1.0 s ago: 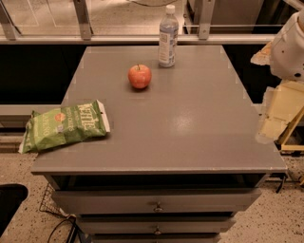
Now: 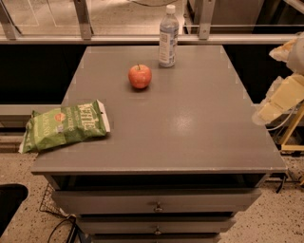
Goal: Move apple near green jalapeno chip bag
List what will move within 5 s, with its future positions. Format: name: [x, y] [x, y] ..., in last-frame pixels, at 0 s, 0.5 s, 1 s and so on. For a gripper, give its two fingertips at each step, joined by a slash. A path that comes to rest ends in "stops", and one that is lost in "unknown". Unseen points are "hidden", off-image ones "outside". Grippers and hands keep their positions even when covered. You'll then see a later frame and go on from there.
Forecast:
robot gripper: [257, 120]/[272, 54] [241, 89]/[271, 42] [225, 57]/[263, 20] [214, 53]/[253, 20] [203, 48]/[243, 20] [193, 46]/[232, 21] [182, 48]/[216, 23] [172, 49]/[202, 24] [162, 49]/[192, 24] [156, 50]/[186, 28] [153, 48]/[177, 31]

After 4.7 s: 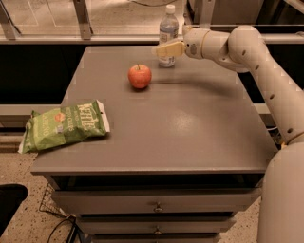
clear plastic water bottle: [168, 37] [165, 37] [161, 37] [161, 38] [159, 38] [165, 34] [170, 30] [172, 39] [168, 54] [157, 86] [147, 111]
robot gripper: [154, 51]/[184, 30] [153, 46]/[174, 32] [152, 42]/[163, 34] [151, 42]/[162, 35] [149, 42]/[161, 35] [154, 38]/[165, 31] [158, 35]/[170, 27] [159, 44]/[172, 35] [154, 62]/[168, 50] [141, 94]/[157, 79] [130, 120]/[148, 102]

